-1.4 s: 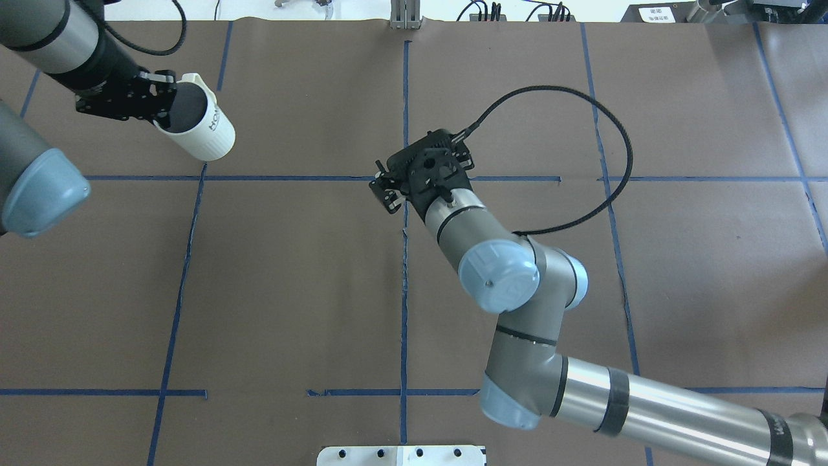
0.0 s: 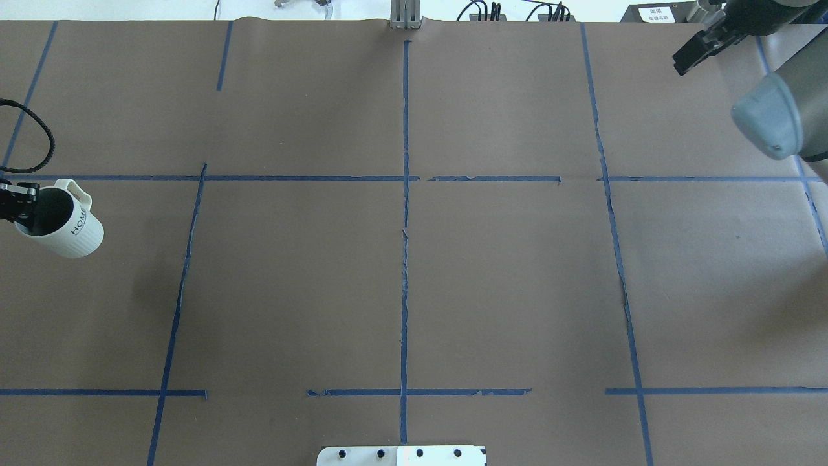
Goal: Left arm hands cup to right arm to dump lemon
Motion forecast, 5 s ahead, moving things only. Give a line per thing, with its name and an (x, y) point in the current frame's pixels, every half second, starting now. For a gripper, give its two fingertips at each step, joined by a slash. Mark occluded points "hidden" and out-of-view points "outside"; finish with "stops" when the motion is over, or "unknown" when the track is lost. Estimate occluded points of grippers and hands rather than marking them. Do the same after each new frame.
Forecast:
white mug: (61, 220) (68, 219) (73, 227) (75, 236) stops
robot's left gripper: (23, 220)/(25, 220) (34, 218)/(37, 218) (41, 228)/(43, 228) (39, 232)/(45, 232) outside/(20, 209) outside outside outside outside stops
robot's right gripper: (678, 70)/(728, 41) (758, 75)/(810, 56) (791, 96)/outside (802, 116)/outside (809, 123)/outside outside outside outside outside outside outside

